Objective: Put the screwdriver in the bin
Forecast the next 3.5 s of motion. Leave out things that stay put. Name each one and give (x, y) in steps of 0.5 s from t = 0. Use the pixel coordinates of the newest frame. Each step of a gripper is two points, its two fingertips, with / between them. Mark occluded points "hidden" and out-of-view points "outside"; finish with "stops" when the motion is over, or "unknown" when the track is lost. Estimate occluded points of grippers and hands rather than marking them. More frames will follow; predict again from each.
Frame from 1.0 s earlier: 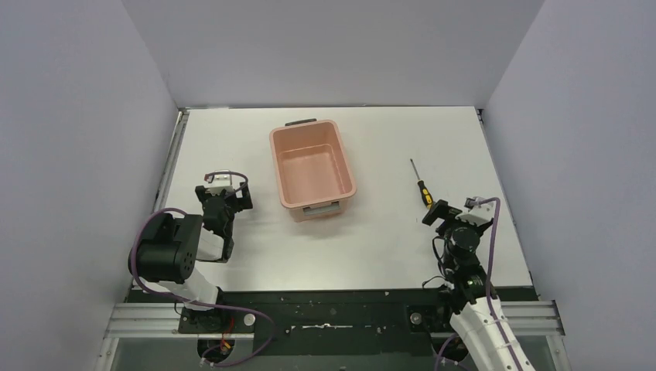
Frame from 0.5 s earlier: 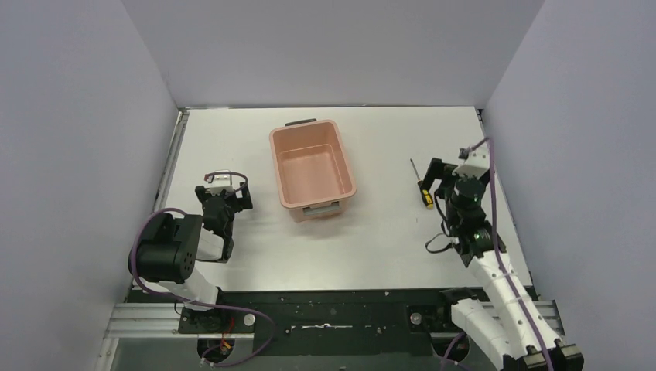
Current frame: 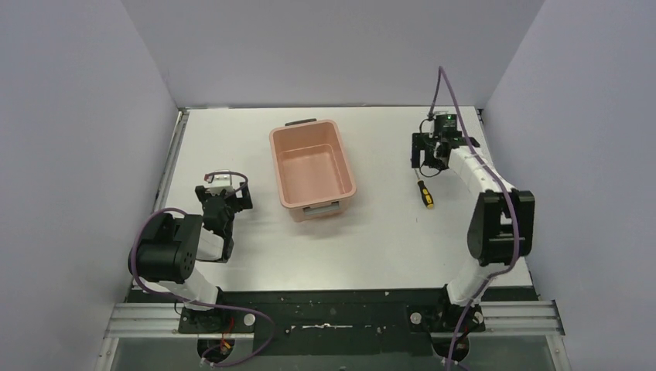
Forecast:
screwdriver with black and yellow handle: (421, 184) (421, 184) (418, 122) (315, 127) hidden (312, 183) stops
right gripper: (415, 166)/(446, 167) (421, 182)/(430, 181) (416, 123)/(424, 124) (314, 146)/(324, 145) (311, 183)/(326, 180) (297, 181)/(331, 174) (335, 157)/(378, 156) (400, 208)/(451, 206)

